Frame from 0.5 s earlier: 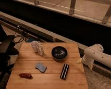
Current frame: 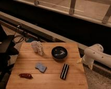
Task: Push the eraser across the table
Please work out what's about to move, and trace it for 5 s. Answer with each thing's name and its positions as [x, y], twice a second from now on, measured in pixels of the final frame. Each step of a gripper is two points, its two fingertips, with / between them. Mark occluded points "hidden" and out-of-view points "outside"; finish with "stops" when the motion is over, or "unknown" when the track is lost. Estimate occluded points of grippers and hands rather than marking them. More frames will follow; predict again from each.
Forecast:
robot's right gripper: [78, 64]/[91, 68] [78, 64]/[91, 68] [78, 64]/[91, 68] [78, 63]/[91, 68] [78, 63]/[91, 68] [77, 63]/[91, 67] [77, 62]/[90, 67] [77, 62]/[90, 66] [78, 63]/[87, 66] [75, 68]/[76, 68] [72, 72]/[73, 72]

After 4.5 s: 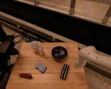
black and white striped eraser: [65, 72] [64, 72] [64, 72] [64, 72] [63, 72] [63, 72] [63, 72] [62, 72] [62, 72] stops
robot's right gripper: [75, 68]/[76, 68] [72, 72]/[73, 72] [71, 71]/[72, 71] [70, 71]/[71, 71] [70, 72]/[71, 72] [70, 73]/[70, 73] [67, 72]/[68, 73] [67, 72]/[68, 73] [66, 72]/[67, 73] [65, 73]/[66, 73] [65, 72]/[66, 72]

